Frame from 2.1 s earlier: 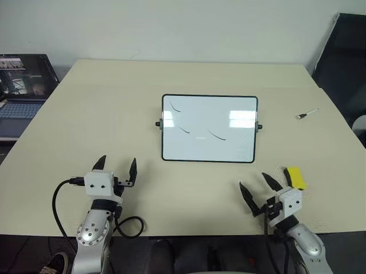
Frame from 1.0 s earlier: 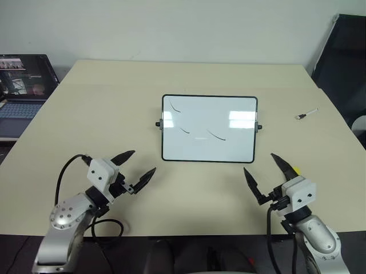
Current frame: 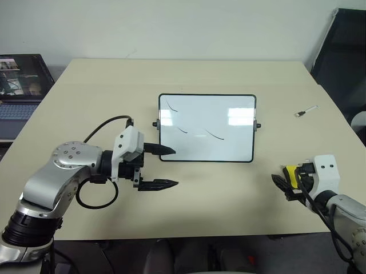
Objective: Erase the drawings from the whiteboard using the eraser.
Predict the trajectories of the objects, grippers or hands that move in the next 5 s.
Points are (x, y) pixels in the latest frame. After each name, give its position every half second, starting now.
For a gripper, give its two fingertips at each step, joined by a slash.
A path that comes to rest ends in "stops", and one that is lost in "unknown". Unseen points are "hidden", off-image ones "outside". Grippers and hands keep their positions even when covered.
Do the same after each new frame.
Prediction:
yellow and black eraser: (295, 178) (295, 178) (295, 176) (296, 176) (295, 176) (295, 176) (295, 176) (292, 172) (281, 151) (245, 124) (233, 121)
left gripper: (176, 152)/(178, 183) (186, 163)/(187, 196) (189, 164)/(188, 197) (188, 164)/(188, 197) (187, 165)/(187, 198) (186, 166)/(185, 198) (183, 167)/(182, 199) (185, 162)/(186, 194) (176, 144)/(185, 171) (145, 122)/(164, 142) (129, 117)/(152, 132)
right gripper: (272, 175)/(298, 164) (278, 171)/(302, 162) (280, 169)/(303, 162) (284, 168)/(304, 166) (284, 168)/(303, 166) (284, 167)/(302, 167) (282, 169)/(301, 166) (281, 164)/(297, 163) (268, 145)/(284, 142) (231, 121)/(246, 114) (219, 119)/(233, 111)

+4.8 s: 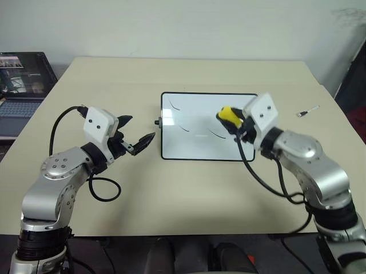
yellow and black eraser: (230, 117) (238, 126) (193, 107) (171, 105) (170, 107) (180, 110) (179, 109) (174, 104) (172, 106) (170, 108) (165, 102)
left gripper: (133, 116)/(156, 132) (125, 118)/(147, 132) (119, 110)/(144, 122) (120, 108)/(145, 120) (122, 108)/(146, 121) (125, 109)/(149, 123) (127, 110)/(150, 123) (128, 110)/(152, 124) (129, 110)/(153, 124) (131, 111)/(154, 125) (133, 112)/(156, 127)
right gripper: (217, 115)/(230, 107) (223, 124)/(237, 115) (182, 106)/(194, 97) (162, 105)/(174, 97) (162, 108)/(174, 99) (172, 111)/(184, 102) (171, 110)/(183, 101) (166, 105)/(178, 96) (163, 107)/(175, 98) (160, 109)/(172, 100) (156, 103)/(167, 93)

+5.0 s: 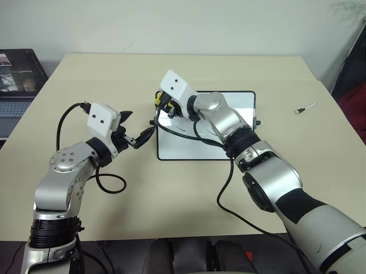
yellow and black eraser: (165, 102) (169, 111) (168, 105) (169, 101) (170, 98) (168, 96) (165, 92) (172, 104) (173, 94) (170, 99) (183, 84)
left gripper: (133, 112)/(156, 127) (133, 113)/(156, 127) (136, 115)/(158, 129) (139, 115)/(161, 130) (141, 115)/(162, 131) (142, 113)/(163, 129) (142, 110)/(164, 125) (143, 111)/(165, 125) (143, 112)/(165, 126) (143, 113)/(165, 128) (138, 117)/(160, 131)
right gripper: (156, 103)/(167, 93) (160, 112)/(171, 102) (159, 107)/(171, 97) (159, 102)/(171, 93) (159, 99)/(172, 90) (158, 97)/(170, 88) (155, 93)/(167, 84) (162, 105)/(174, 96) (163, 94)/(175, 85) (160, 99)/(172, 90) (170, 84)/(184, 74)

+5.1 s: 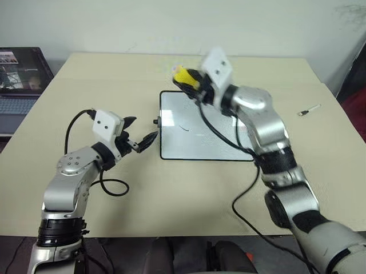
yellow and black eraser: (186, 79) (240, 137) (243, 144) (220, 125) (191, 111) (184, 116) (182, 132) (173, 109) (176, 120) (177, 132) (182, 102)
left gripper: (137, 118)/(158, 131) (133, 124)/(153, 138) (133, 125)/(152, 142) (133, 127)/(152, 144) (135, 129)/(153, 147) (139, 132)/(156, 151) (141, 133)/(156, 153) (140, 133)/(156, 153) (141, 134)/(156, 153) (141, 135)/(157, 154) (144, 133)/(159, 153)
right gripper: (173, 79)/(187, 69) (226, 132)/(241, 126) (229, 139)/(243, 133) (207, 123)/(220, 114) (181, 110)/(193, 101) (175, 117)/(186, 107) (173, 134)/(184, 123) (164, 110)/(176, 100) (167, 120)/(178, 111) (167, 132)/(180, 123) (170, 101)/(183, 92)

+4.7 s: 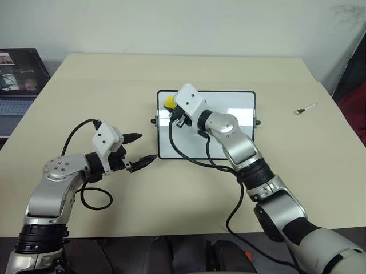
yellow and black eraser: (174, 106) (187, 100) (200, 93) (244, 140) (244, 143) (220, 126) (224, 133) (228, 139) (229, 138) (225, 129) (212, 133)
left gripper: (142, 135)/(158, 155) (145, 132)/(160, 152) (147, 130)/(162, 150) (150, 129)/(167, 148) (157, 128)/(172, 148) (161, 125)/(174, 145) (163, 127)/(176, 147) (165, 128)/(177, 150) stops
right gripper: (164, 106)/(176, 96) (175, 98)/(188, 89) (185, 91)/(200, 82) (230, 135)/(245, 129) (231, 139)/(245, 132) (209, 124)/(221, 116) (214, 132)/(226, 123) (219, 139)/(231, 130) (220, 138)/(232, 129) (215, 127)/(227, 120) (201, 132)/(213, 124)

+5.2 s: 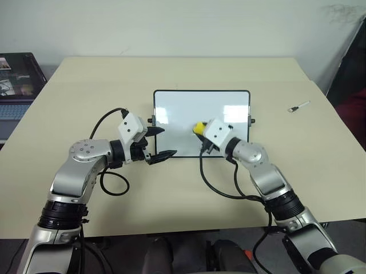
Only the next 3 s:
yellow and black eraser: (204, 132) (264, 133) (283, 162) (288, 174) stops
left gripper: (165, 130)/(177, 151) (170, 132)/(183, 154) (187, 140)/(196, 166) (193, 145)/(200, 171) (182, 131)/(194, 154) (154, 135)/(173, 149) (126, 149)/(150, 155)
right gripper: (194, 131)/(206, 123) (252, 130)/(267, 124) (272, 156)/(288, 151) (277, 167)/(296, 162) (262, 151)/(286, 143) (246, 158)/(270, 149) (237, 178)/(261, 170)

